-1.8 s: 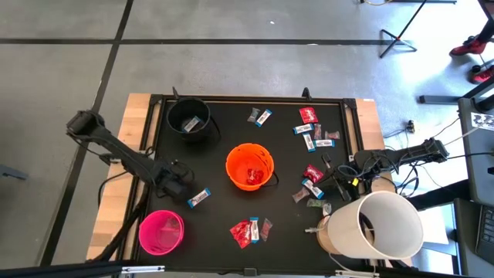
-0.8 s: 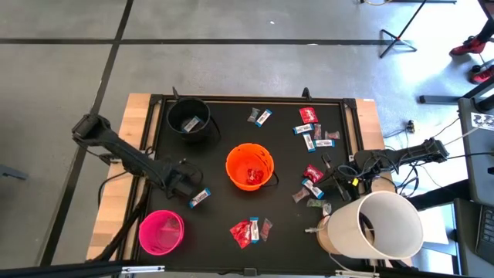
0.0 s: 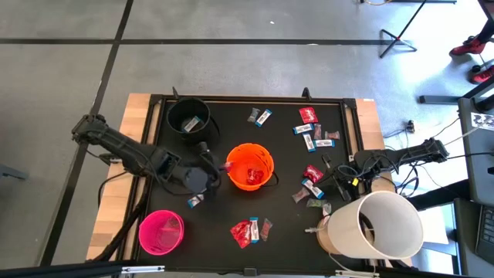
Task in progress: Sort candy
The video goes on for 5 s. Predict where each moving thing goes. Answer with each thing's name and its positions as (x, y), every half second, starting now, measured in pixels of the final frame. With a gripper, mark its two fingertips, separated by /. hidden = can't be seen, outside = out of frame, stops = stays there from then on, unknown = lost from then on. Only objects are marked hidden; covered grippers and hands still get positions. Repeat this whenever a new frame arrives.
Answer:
red candy packet: (225, 166) (236, 157) (243, 162) (250, 175) (247, 176) stops
blue and white candy bar: (199, 198) (199, 198) (199, 198) (199, 198) (199, 198) (199, 198) (199, 198) (199, 198) (199, 197) (197, 180) (194, 152)
left gripper: (223, 166)/(222, 169) (237, 157)/(236, 160) (244, 160)/(243, 164) (247, 157)/(243, 174) (232, 162)/(227, 180) (219, 172)/(213, 189) (207, 185)/(201, 200) (200, 192)/(198, 203) (198, 194)/(199, 199) (196, 179)/(197, 181) (192, 152)/(195, 154)

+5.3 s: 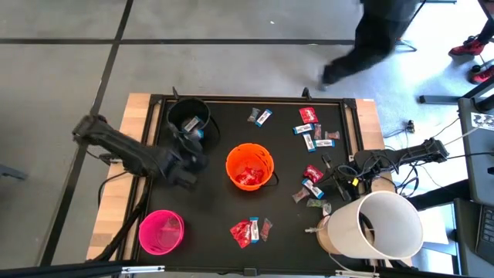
blue and white candy bar: (192, 136) (174, 109) (187, 112) (207, 117) hidden hidden (191, 125) stops
left gripper: (190, 136)/(193, 137) (172, 110)/(176, 111) (185, 113)/(188, 115) (203, 117)/(204, 121) (199, 117)/(198, 122) (192, 109)/(187, 121) (199, 127)/(192, 145) (211, 155)/(207, 172) (215, 159)/(213, 176) (218, 163)/(219, 179) (220, 163)/(222, 179)
right gripper: (316, 173)/(322, 188) (316, 173)/(322, 188) (316, 173)/(322, 188) (316, 173)/(322, 188) (316, 173)/(322, 188) (316, 173)/(322, 188) (316, 173)/(321, 188) (318, 168)/(323, 182) (325, 156)/(327, 167) (331, 144)/(332, 153) (334, 133)/(334, 141)

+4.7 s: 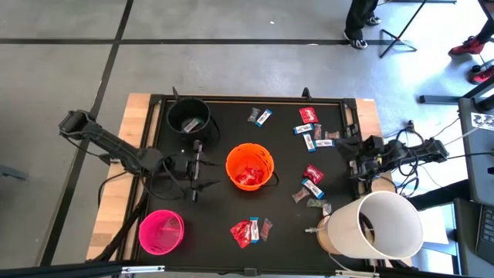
blue and white candy bar: (309, 142) (309, 142) (309, 142) (309, 142) (309, 142) (309, 142) (309, 142) (306, 141) (302, 141) (293, 141) (283, 131)
left gripper: (220, 164)/(222, 181) (221, 161)/(222, 178) (222, 152)/(227, 167) (224, 132)/(231, 144) (224, 115)/(231, 125) (224, 114)/(232, 124) (227, 119)/(234, 130) (228, 122)/(234, 133) (228, 123)/(234, 134) (228, 125)/(234, 137) (226, 120)/(233, 131)
right gripper: (333, 139)/(333, 147) (335, 130)/(334, 137) (324, 130)/(321, 140) (314, 133)/(311, 146) (312, 137)/(310, 151) (311, 138)/(308, 151) (307, 138)/(304, 150) (305, 141)/(303, 146) (302, 141)/(302, 144) (293, 139)/(293, 142) (282, 128)/(282, 131)

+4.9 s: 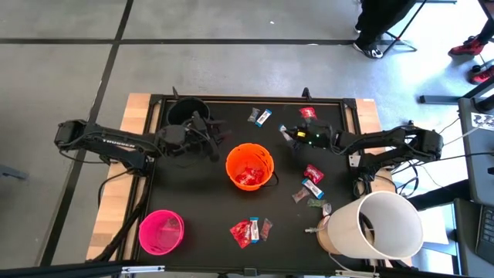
blue and white candy bar: (286, 134) (269, 118) (247, 118) (245, 120) (243, 122) (242, 122) (240, 124) (211, 148) stops
left gripper: (225, 121)/(232, 132) (229, 116)/(234, 125) (229, 110)/(237, 117) (232, 112)/(238, 119) (236, 115)/(238, 122) (237, 117)/(239, 121) (236, 120)/(237, 122) (215, 144)/(213, 147) stops
right gripper: (285, 131)/(286, 134) (268, 115)/(269, 119) (245, 115)/(246, 118) (243, 117)/(244, 120) (241, 119)/(242, 122) (241, 119)/(242, 122) (242, 116)/(241, 124) stops

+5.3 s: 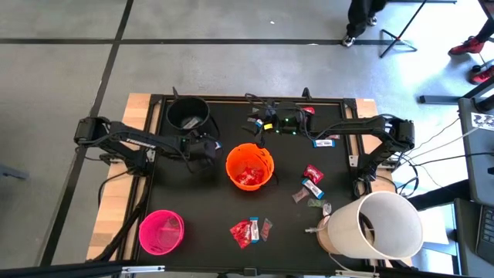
blue and white candy bar: (212, 148) (212, 147) hidden hidden hidden hidden (207, 164) (207, 165) (208, 167) (209, 170) (210, 173)
left gripper: (215, 144)/(214, 148) (215, 144)/(214, 147) (212, 146)/(212, 150) (211, 148)/(210, 152) (211, 152)/(211, 156) (212, 158)/(212, 162) (211, 161)/(210, 165) (209, 162)/(208, 166) (209, 161)/(205, 168) (208, 159)/(203, 170) (207, 157)/(200, 171)

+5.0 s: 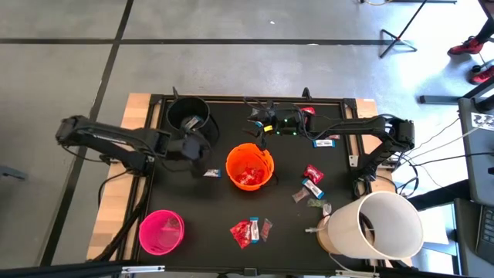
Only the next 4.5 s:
blue and white candy bar: (210, 173) hidden hidden hidden (205, 138) (198, 128) (193, 121) stops
left gripper: (207, 157)/(200, 171) (210, 161)/(204, 176) (213, 166)/(208, 181) (211, 169)/(209, 175) (205, 143)/(205, 147) (199, 126)/(198, 129) (197, 117)/(192, 123) (204, 113)/(194, 126) (214, 105)/(206, 122) (221, 103)/(213, 120)
right gripper: (246, 117)/(242, 130) (246, 117)/(242, 130) (246, 117)/(242, 130) (246, 117)/(242, 130) (246, 117)/(242, 130) (247, 117)/(242, 130) (251, 115)/(247, 128) (258, 113)/(255, 126) (261, 114)/(261, 126) (260, 115)/(262, 125)

